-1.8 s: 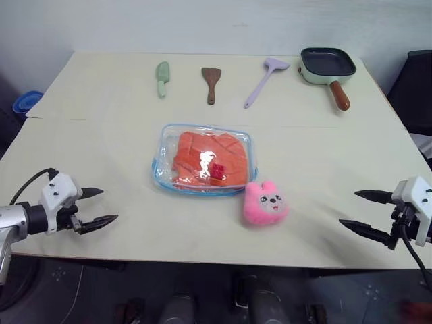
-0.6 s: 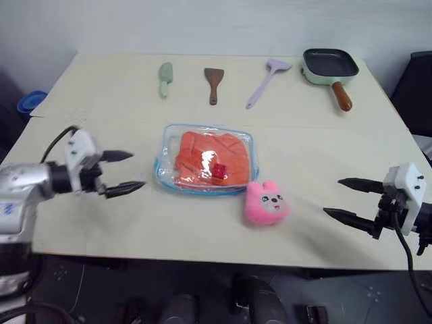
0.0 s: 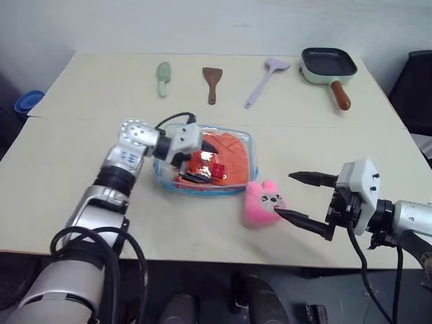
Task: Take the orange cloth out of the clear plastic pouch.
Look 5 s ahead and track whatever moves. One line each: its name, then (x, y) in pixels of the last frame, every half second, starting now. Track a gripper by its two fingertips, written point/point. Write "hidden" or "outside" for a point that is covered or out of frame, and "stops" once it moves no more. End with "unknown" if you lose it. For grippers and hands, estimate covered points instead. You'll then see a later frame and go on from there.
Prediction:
red and yellow toy block: (217, 173) (212, 172) (135, 172) (76, 189) (65, 201) hidden hidden hidden (59, 205) hidden hidden
pink plush toy: (265, 204) (263, 203) (261, 202) (262, 202) (264, 202) (262, 202) (260, 201) (263, 207) (264, 208) (260, 211) (256, 213)
clear plastic pouch with blue trim: (205, 160) (204, 157) (201, 156) (202, 156) (205, 156) (203, 156) (201, 156) (199, 169) (197, 171) stops
orange cloth: (211, 161) (209, 157) (207, 157) (208, 157) (210, 157) (208, 157) (206, 156) (204, 168) (203, 170) stops
left gripper: (219, 153)/(211, 181) (218, 163)/(216, 181) (138, 164)/(147, 175) (79, 180)/(97, 187) (83, 169)/(103, 188) (161, 155)/(164, 185) (173, 170)/(171, 182) (169, 192)/(167, 196) (169, 188)/(166, 199) (184, 185)/(179, 202) (198, 182)/(192, 206)
right gripper: (288, 175)/(274, 209) (285, 173)/(269, 207) (262, 173)/(254, 210) (245, 177)/(242, 214) (249, 180)/(245, 216) (262, 180)/(253, 213) (268, 184)/(257, 218) (274, 184)/(263, 219) (281, 183)/(271, 217) (277, 198)/(271, 216) (272, 213)/(271, 216)

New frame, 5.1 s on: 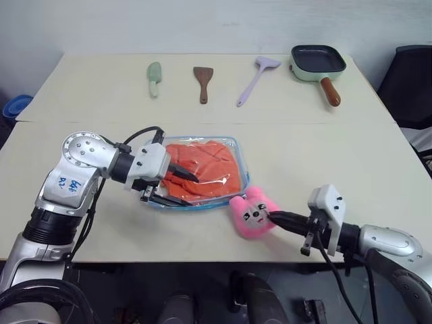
pink plush toy: (254, 213) (240, 218) (236, 221) (234, 224) (234, 224) (218, 216) (181, 197) (143, 178) (143, 181) (149, 186) (138, 190)
clear plastic pouch with blue trim: (195, 173) (195, 173) (195, 172) (196, 171) (196, 170) (199, 170) (206, 171) (214, 171) (218, 173) (220, 174) (213, 175)
orange cloth: (201, 171) (201, 171) (201, 171) (201, 171) (201, 170) (204, 170) (212, 171) (219, 173) (223, 174) (225, 175) (217, 176)
left gripper: (200, 182)/(193, 205) (218, 181)/(212, 205) (228, 194)/(221, 213) (227, 212)/(223, 223) (226, 215)/(223, 225) (210, 208)/(208, 217) (171, 191)/(171, 199) (131, 174)/(134, 181) (114, 166)/(125, 173) (122, 138)/(133, 149) (186, 173)/(180, 205)
right gripper: (269, 213)/(267, 217) (237, 223)/(236, 226) (240, 209)/(237, 220) (259, 177)/(253, 199) (248, 175)/(246, 197) (243, 182)/(243, 201) (252, 190)/(253, 202) (261, 199)/(262, 204) (266, 186)/(264, 208) (268, 172)/(261, 206) (270, 171)/(259, 204)

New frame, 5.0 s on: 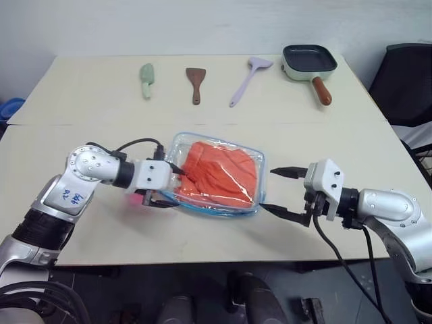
pink plush toy: (138, 190) (138, 186) (157, 191) (166, 195) (167, 196) (167, 196) (167, 196) (173, 186) (175, 178) (168, 196) (174, 197)
clear plastic pouch with blue trim: (213, 175) (216, 173) (230, 170) (236, 171) (236, 171) (234, 171) (232, 169) (240, 166) (238, 159) (225, 154) (245, 176)
orange cloth: (217, 176) (220, 174) (233, 170) (238, 170) (237, 170) (236, 169) (234, 167) (243, 171) (246, 242) (339, 188) (349, 169)
left gripper: (186, 173)/(180, 205) (180, 169)/(174, 192) (198, 176)/(199, 184) (209, 182)/(211, 187) (212, 185)/(214, 189) (213, 186)/(216, 190) (213, 186)/(216, 190) (217, 165)/(219, 169) (203, 145)/(203, 148) (192, 183)/(193, 187) (211, 190)/(211, 197)
right gripper: (270, 171)/(259, 204) (270, 175)/(258, 207) (261, 182)/(251, 206) (254, 188)/(248, 203) (259, 180)/(249, 204) (259, 173)/(245, 201) (253, 163)/(246, 192) (254, 187)/(252, 190) (269, 250)/(267, 253) (358, 200)/(356, 205) (358, 186)/(352, 195)

